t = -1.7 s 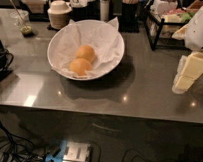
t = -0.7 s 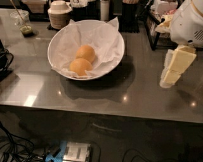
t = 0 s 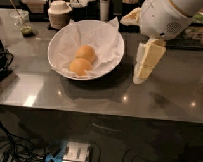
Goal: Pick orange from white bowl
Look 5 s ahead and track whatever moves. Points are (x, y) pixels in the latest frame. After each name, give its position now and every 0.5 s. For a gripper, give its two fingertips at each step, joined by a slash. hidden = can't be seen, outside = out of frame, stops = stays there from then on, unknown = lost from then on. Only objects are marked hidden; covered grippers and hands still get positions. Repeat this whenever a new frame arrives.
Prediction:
robot gripper: (121, 22)/(138, 82) (95, 25)/(109, 79) (87, 27)/(100, 78) (75, 9)/(91, 62) (65, 1)/(83, 50) (59, 1)/(76, 47) (64, 12)/(76, 57) (69, 22)/(79, 65) (70, 24)/(80, 66) (68, 26)/(83, 67) (61, 29)/(86, 65)

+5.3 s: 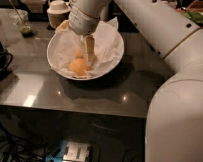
robot gripper: (56, 31)/(89, 65) (58, 29)/(93, 62) (60, 27)/(97, 59) (62, 30)/(99, 60) (65, 38)/(101, 63) (64, 39)/(102, 63) (63, 40)/(102, 64) (59, 41)/(98, 66) (60, 44)/(97, 68) (56, 42)/(95, 68) (57, 42)/(95, 69)

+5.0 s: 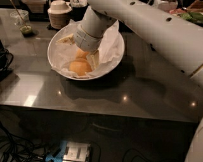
orange: (81, 68) (80, 68) (79, 68) (74, 65) (74, 65) (74, 66) (74, 65) stops
orange: (85, 55) (85, 55) (85, 55) (88, 56) stops
robot gripper: (57, 42)/(95, 69) (57, 44)/(94, 69) (60, 48)/(92, 69) (64, 51)/(86, 70) (65, 54)/(86, 69) (66, 55)/(88, 69) (65, 55)/(87, 70) (62, 53)/(86, 70) (54, 47)/(91, 70) (56, 50)/(90, 71) (62, 57)/(85, 72)

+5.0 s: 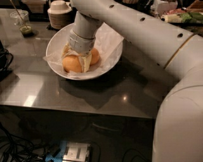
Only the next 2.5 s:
orange: (73, 65) (75, 64) (76, 64) (80, 56) (89, 46) (95, 45)
robot gripper: (62, 57)/(85, 72) (64, 56)/(87, 72) (66, 56)/(89, 72) (70, 47)/(92, 67) (79, 34)/(100, 59) (85, 31)/(104, 61)

